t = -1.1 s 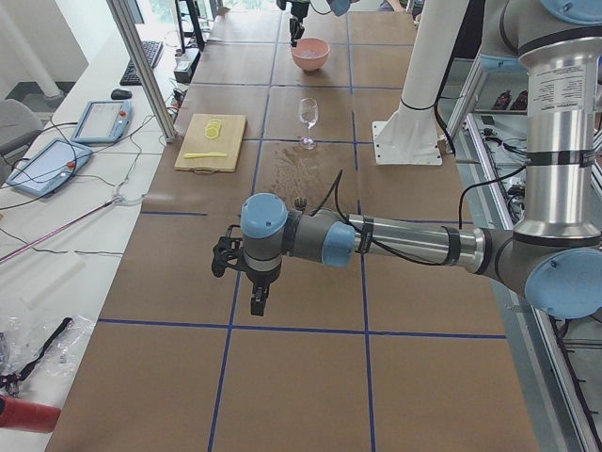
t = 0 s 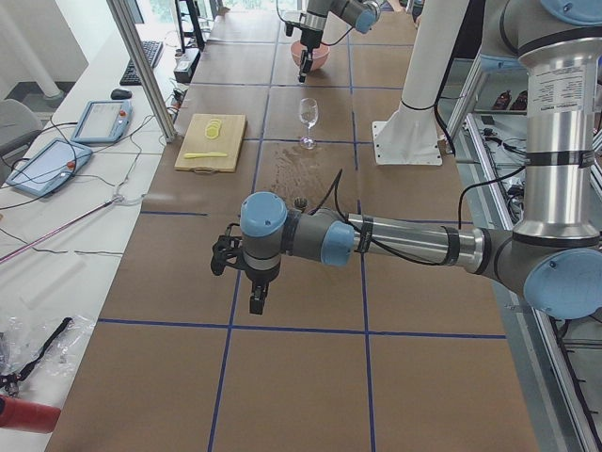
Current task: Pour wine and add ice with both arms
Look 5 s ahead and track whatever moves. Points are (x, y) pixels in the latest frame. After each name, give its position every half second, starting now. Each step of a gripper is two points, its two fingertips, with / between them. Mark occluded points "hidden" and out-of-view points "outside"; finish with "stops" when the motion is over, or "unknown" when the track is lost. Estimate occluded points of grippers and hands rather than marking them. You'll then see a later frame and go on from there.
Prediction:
clear ice cube: (302, 82) (309, 90) (311, 95) (311, 97) (310, 108) (309, 119) stops
robot's left gripper: (259, 309)/(266, 276) (259, 309)/(266, 277) (259, 309)/(266, 277) (259, 309)/(266, 277) (259, 309)/(266, 277) (260, 311)/(267, 278) (263, 314)/(270, 281) (270, 322)/(281, 290) (279, 327)/(288, 294) (284, 329)/(292, 296) (284, 330)/(293, 297)
robot's right gripper: (302, 84)/(301, 82) (312, 94)/(311, 92) (311, 96)/(310, 94) (312, 98)/(311, 95) (312, 98)/(310, 88) (296, 81)/(293, 71) (283, 51)/(278, 40) (282, 26)/(275, 17) (299, 15)/(295, 6) (306, 9)/(305, 0) (306, 8)/outside

